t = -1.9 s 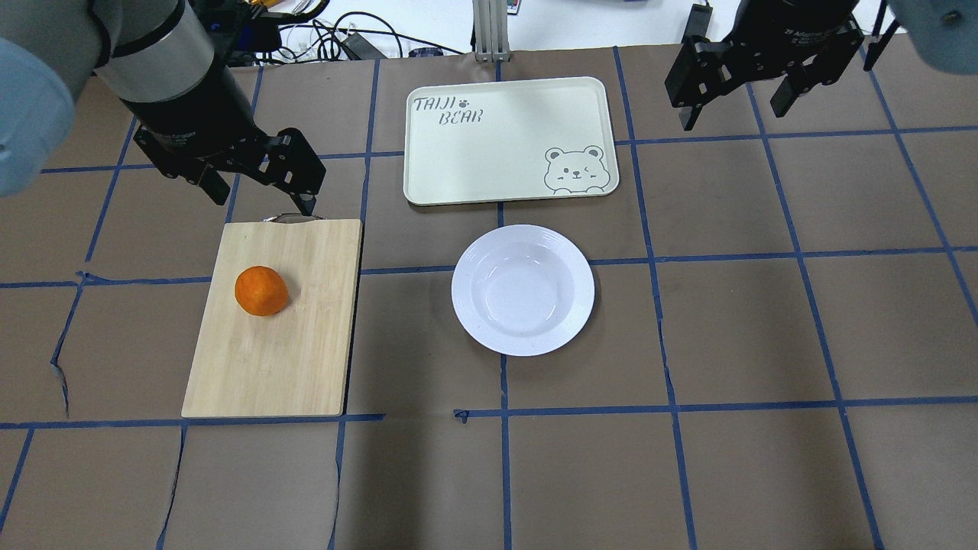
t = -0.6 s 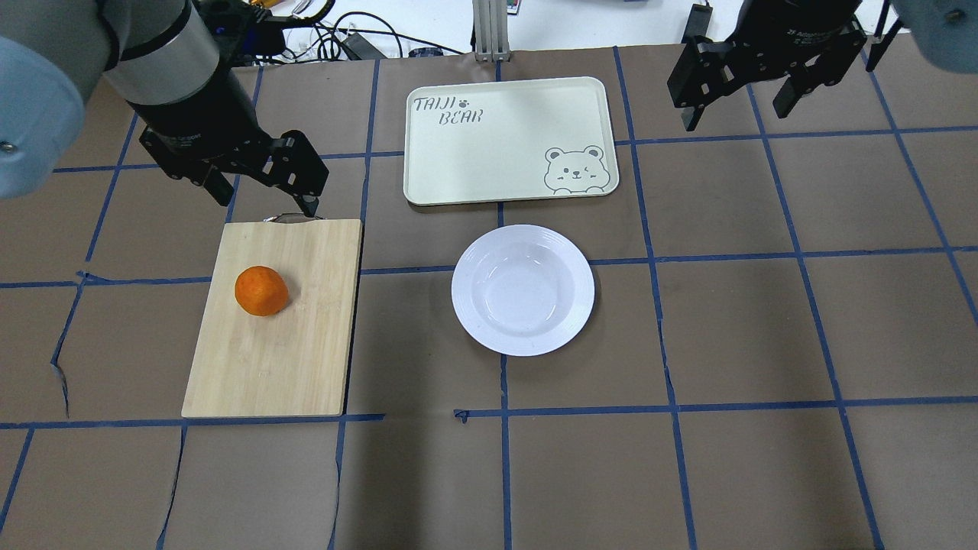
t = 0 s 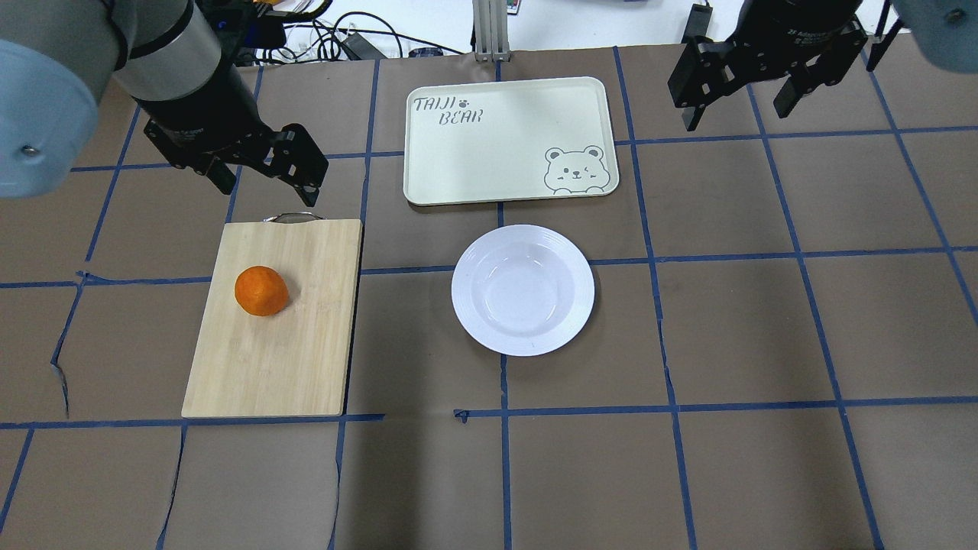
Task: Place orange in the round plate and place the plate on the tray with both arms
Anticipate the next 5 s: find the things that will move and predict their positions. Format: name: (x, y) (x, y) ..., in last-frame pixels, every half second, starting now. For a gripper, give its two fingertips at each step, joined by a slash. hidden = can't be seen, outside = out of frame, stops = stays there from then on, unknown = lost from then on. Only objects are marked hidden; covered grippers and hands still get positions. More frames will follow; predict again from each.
orange: (261, 290) (261, 290) (261, 290) (261, 294) (264, 292) (298, 282) (356, 279) (421, 281) (487, 282) (510, 287) (511, 293)
robot's left gripper: (239, 190)/(313, 201) (252, 225)/(311, 245) (246, 245)/(288, 275) (251, 269)/(287, 300) (258, 279)/(287, 302) (293, 271)/(332, 279) (414, 289)/(458, 284) (487, 302)/(529, 290) (473, 265)/(528, 250) (408, 213)/(474, 203) (331, 201)/(411, 199)
robot's right gripper: (690, 124)/(774, 112) (690, 124)/(774, 113) (690, 124)/(773, 113) (689, 124)/(773, 113) (690, 124)/(774, 113) (691, 124)/(775, 113) (692, 124)/(776, 113) (692, 124)/(776, 113) (690, 123)/(773, 112) (672, 130)/(748, 128) (622, 177)/(684, 183)

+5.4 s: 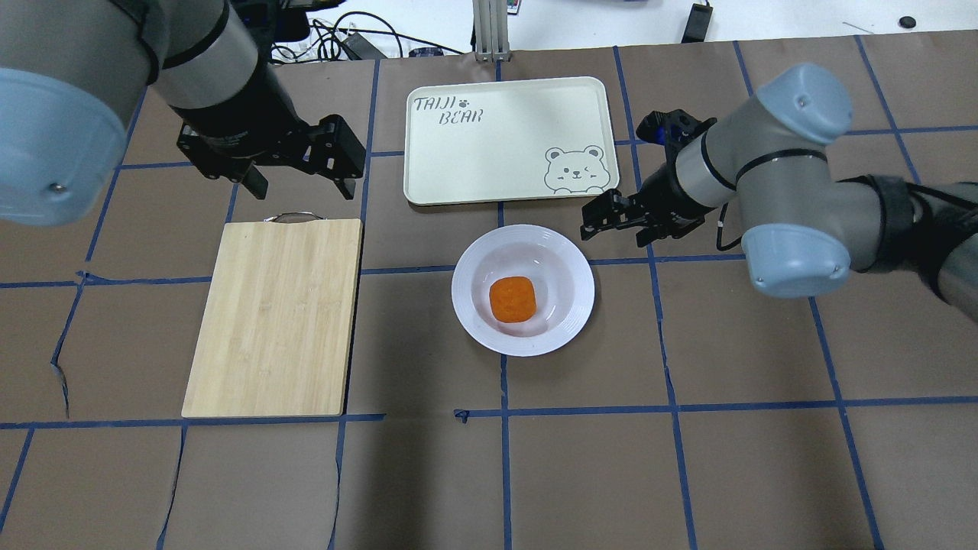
orange: (512, 298) (512, 298) (512, 298) (512, 298) (512, 298) (517, 300) (519, 287) (516, 236) (512, 186) (511, 129) (504, 136)
white round plate: (523, 290) (523, 290) (523, 290) (523, 290) (523, 290) (526, 289) (528, 275) (526, 226) (524, 177) (522, 121) (521, 128)
robot's left gripper: (269, 192)/(349, 191) (240, 183)/(320, 179) stops
robot's right gripper: (585, 233)/(636, 240) (557, 262)/(601, 270) (552, 278)/(594, 287) (551, 284)/(586, 292) (551, 292)/(578, 299) (562, 295)/(573, 297) (569, 276)/(572, 277) (567, 250)/(570, 252) (563, 188)/(566, 190) (560, 132)/(562, 134) (558, 134)/(563, 138)

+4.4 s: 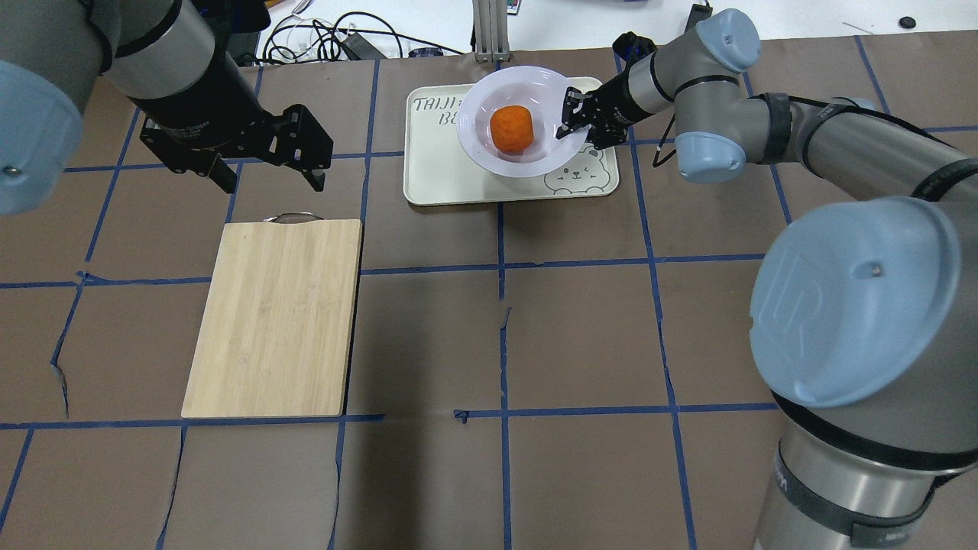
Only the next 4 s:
robot's right gripper: (560, 134)/(563, 136) (558, 135)/(562, 137) (558, 121)/(581, 135) (599, 114)/(631, 123) (654, 108)/(697, 111) (678, 108)/(733, 106) (668, 114)/(732, 109) (661, 104)/(734, 99) (660, 104)/(739, 99)

